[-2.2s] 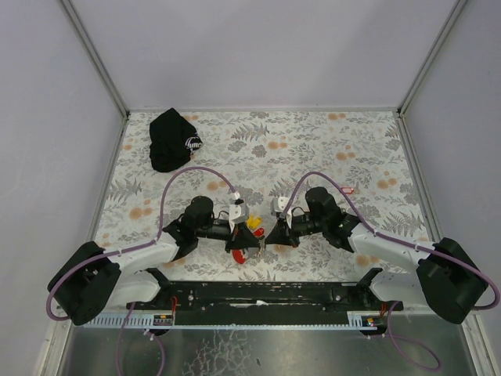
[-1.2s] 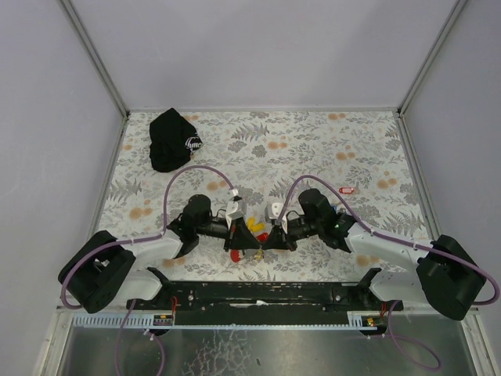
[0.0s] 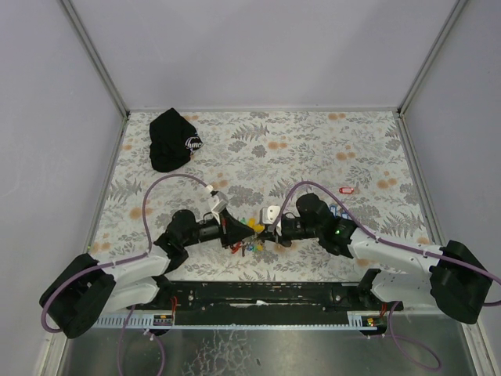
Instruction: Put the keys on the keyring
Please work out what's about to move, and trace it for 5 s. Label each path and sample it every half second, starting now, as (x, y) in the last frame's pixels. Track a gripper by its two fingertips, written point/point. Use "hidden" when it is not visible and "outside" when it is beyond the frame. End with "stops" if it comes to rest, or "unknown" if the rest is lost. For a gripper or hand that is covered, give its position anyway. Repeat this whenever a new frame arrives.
robot's left gripper: (254, 229)/(254, 229) (254, 226)/(254, 226) (248, 219)/(249, 220) (247, 216)/(250, 221) (256, 227)/(257, 231) (260, 232)/(260, 234) (261, 233)/(261, 233) (256, 222)/(256, 222) (253, 218)/(253, 218) (248, 215)/(250, 216) (250, 211)/(254, 217)
robot's right gripper: (257, 237)/(257, 237) (256, 237)/(256, 237) (259, 233)/(259, 233) (260, 229)/(260, 229) (262, 231)/(262, 231) (262, 231)/(262, 231) (262, 231)/(262, 231) (260, 229)/(260, 229) (254, 229)/(254, 229) (258, 226)/(258, 226) (260, 226)/(260, 226)

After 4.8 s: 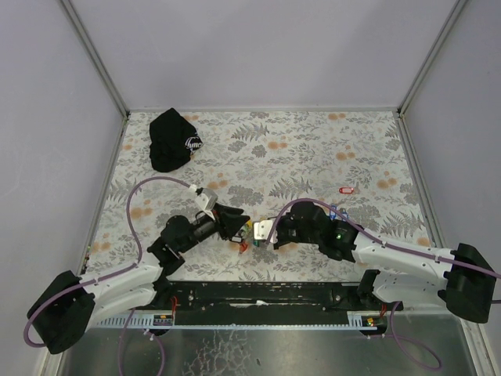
red-handled keyring with tagged keys: (247, 236) (250, 236) (251, 237) (251, 237) (251, 236) (251, 235) (250, 235) (248, 232) (245, 228) stops
robot's left gripper: (245, 211)/(249, 215) (255, 219)/(258, 226) (260, 224)/(262, 231) (262, 231)/(262, 231) (258, 223)/(258, 223) (254, 221)/(254, 221) (250, 214)/(252, 215) (240, 216)/(247, 222) (245, 237)/(253, 244) (252, 235)/(264, 248) (251, 233)/(258, 241)

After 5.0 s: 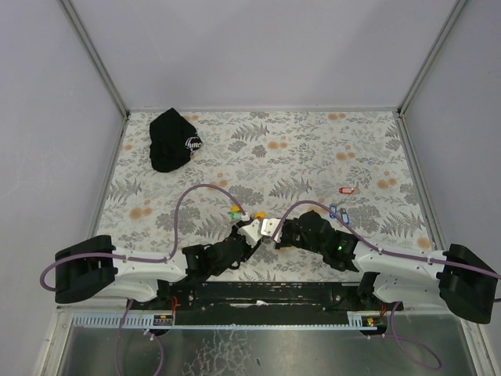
red-handled keyring with tagged keys: (246, 225) (260, 220) (262, 219) (262, 219) (262, 220) (262, 220) (261, 221) (261, 223) (257, 225) stops
robot's left gripper: (251, 233)/(257, 240) (254, 229)/(254, 229) (254, 230)/(254, 230) (254, 230)/(254, 230) (254, 231)/(254, 231) (254, 231)/(254, 231) (254, 232)/(255, 233) (243, 231)/(250, 238) (241, 211)/(249, 217) (252, 206)/(261, 215) (253, 216)/(258, 222)
robot's right gripper: (265, 225)/(265, 225) (269, 218)/(269, 218) (280, 211)/(286, 204) (268, 228)/(274, 219) (261, 225)/(266, 219) (265, 222)/(266, 221) (265, 221)/(265, 221) (271, 213)/(271, 213) (263, 219)/(263, 219) stops

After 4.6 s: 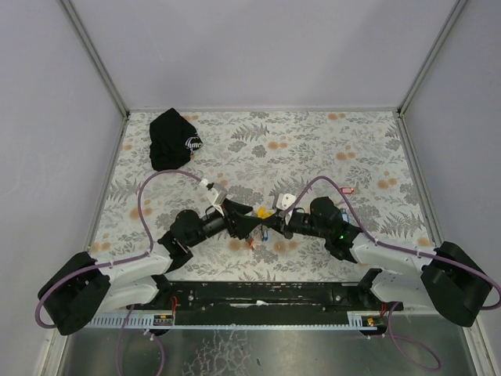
red-handled keyring with tagged keys: (257, 226) (257, 226) (258, 226) (257, 227) (252, 231) (243, 237) (238, 239) stops
robot's left gripper: (254, 208)/(262, 217) (251, 223)/(256, 228) (245, 220)/(252, 226) (254, 214)/(258, 218) (255, 227)/(258, 231) (254, 228)/(257, 232) (250, 216)/(254, 221) (253, 229)/(254, 232) (255, 230)/(256, 231) stops
robot's right gripper: (261, 221)/(261, 221) (266, 222)/(266, 222) (266, 226)/(266, 226) (263, 223)/(263, 223) (262, 225)/(262, 225) (260, 228)/(260, 228) (257, 229)/(257, 229) (256, 232)/(256, 232) stops

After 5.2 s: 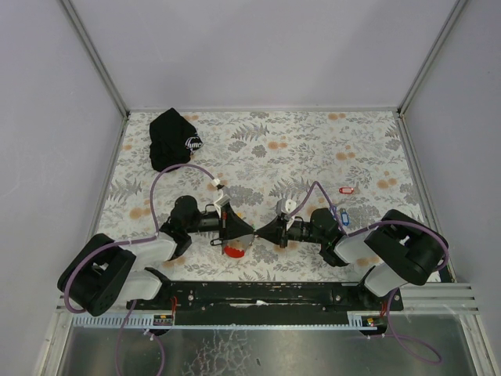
robot's left gripper: (254, 229)/(254, 229) (256, 230)/(256, 231) (257, 231)/(257, 231) (259, 228)/(259, 228) (263, 224)/(263, 224) (260, 229)/(260, 229) (257, 233)/(257, 233) (258, 236)/(258, 236) (255, 234)/(256, 235) (241, 226)/(244, 229) (244, 227)/(248, 232)
robot's right gripper: (254, 232)/(254, 232) (255, 233)/(255, 233) (256, 234)/(256, 234) (260, 231)/(260, 228) (266, 232)/(271, 221) (264, 232)/(266, 221) (260, 237)/(260, 231) (257, 239)/(256, 234) (256, 235)/(256, 235) stops

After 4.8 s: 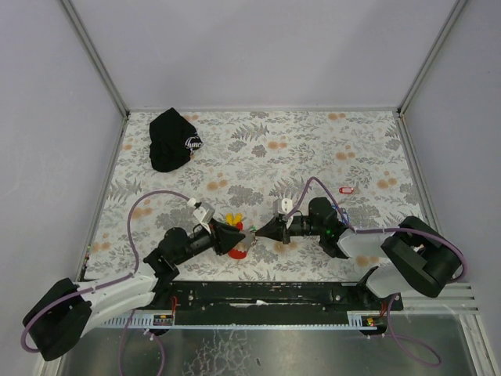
key with blue tag: (333, 211) (333, 211) (333, 211) (333, 211) hidden hidden hidden hidden hidden hidden (311, 202)
robot's left gripper: (241, 230)/(245, 234) (247, 229)/(250, 234) (251, 229)/(253, 231) (253, 231)/(253, 231) (253, 222)/(253, 222) (257, 229)/(257, 229) (252, 227)/(252, 227) stops
robot's right gripper: (256, 233)/(256, 233) (255, 232)/(255, 232) (255, 232)/(255, 232) (256, 233)/(256, 233) (262, 229)/(266, 217) (282, 215)/(298, 204) (320, 202)/(341, 203) (321, 205)/(337, 207) (297, 207)/(307, 208) (304, 199)/(309, 198) (309, 198)/(312, 197)

